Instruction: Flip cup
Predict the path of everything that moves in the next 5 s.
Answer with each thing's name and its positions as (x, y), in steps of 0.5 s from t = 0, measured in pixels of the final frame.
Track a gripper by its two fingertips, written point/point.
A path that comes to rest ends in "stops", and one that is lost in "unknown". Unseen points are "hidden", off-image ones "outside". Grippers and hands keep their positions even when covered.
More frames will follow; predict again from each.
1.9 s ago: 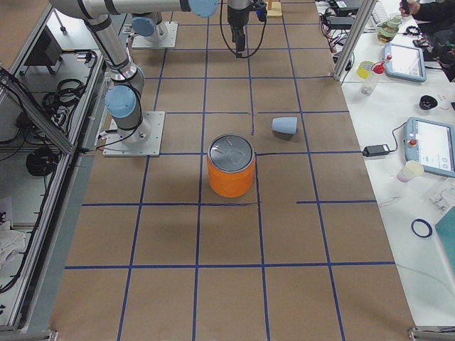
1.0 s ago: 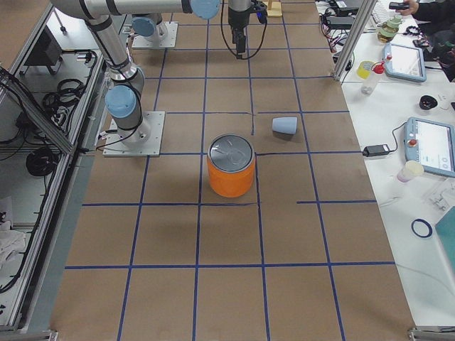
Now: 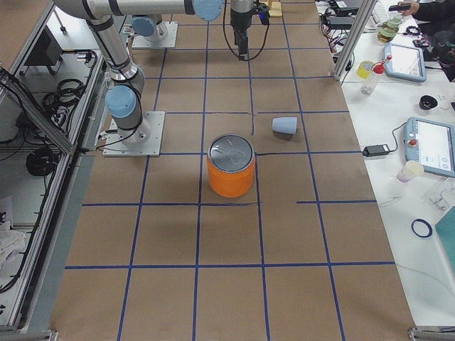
light blue cup: (284, 126) (284, 126) (284, 126) (284, 126) (284, 126) (284, 126) (284, 126) (285, 125) (286, 121) (286, 106) (282, 82)
robot's right gripper: (237, 46)/(241, 60) (254, 61)/(256, 76) (265, 79)/(266, 94) (272, 95)/(272, 109) (273, 109)/(272, 124) (277, 116)/(276, 130) (280, 119)/(279, 133) (281, 120)/(280, 134) (282, 119)/(282, 130) (283, 105)/(289, 116) (276, 82)/(286, 90)

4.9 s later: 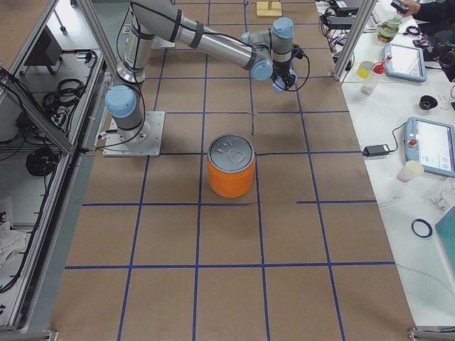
light blue cup: (283, 83) (273, 74) (263, 64) (259, 61) (257, 60) stops
robot's left gripper: outside outside outside outside outside outside outside outside outside outside outside/(253, 4)
robot's right gripper: (277, 85)/(287, 92) (267, 69)/(278, 74) (257, 66)/(270, 68) (253, 63)/(266, 63) (251, 64)/(264, 62) (250, 63)/(262, 61) (248, 63)/(262, 61) (247, 61)/(263, 59) (247, 55)/(263, 53) (251, 57)/(266, 60) (251, 64)/(259, 74)

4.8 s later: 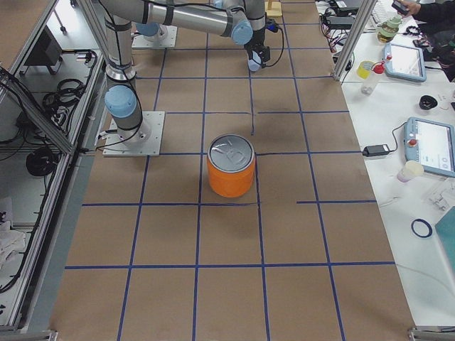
light blue cup: (255, 60) (255, 60) (255, 60) (255, 60) (255, 60) (255, 60) (255, 59) (255, 59) (257, 54) (263, 42) (268, 33)
robot's left gripper: outside (256, 18)/(256, 21) (258, 39)/(259, 38) (259, 48)/(261, 45) (258, 52)/(260, 49) (254, 55)/(257, 52) (255, 55)/(259, 51) (258, 54)/(260, 53) (261, 49)/(261, 49) (267, 38)/(267, 38) (269, 27)/(269, 27)
robot's right gripper: (252, 60)/(263, 68) (249, 62)/(251, 74) (240, 50)/(239, 63) (238, 46)/(237, 61) (244, 53)/(240, 69) (240, 53)/(236, 67) (240, 54)/(237, 68) (245, 56)/(243, 70) (246, 57)/(243, 71) (242, 52)/(241, 65) (243, 52)/(243, 66)

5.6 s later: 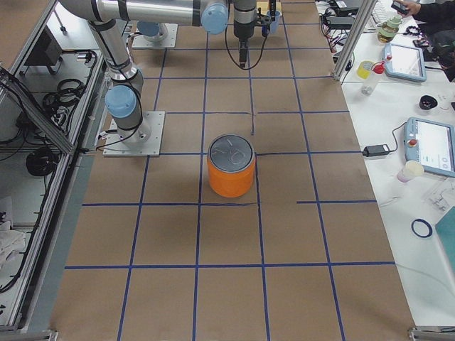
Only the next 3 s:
robot's left gripper: (274, 22)/(274, 22) (274, 25)/(274, 25) (273, 26)/(273, 27) (271, 18)/(270, 24) outside/(257, 6) outside outside

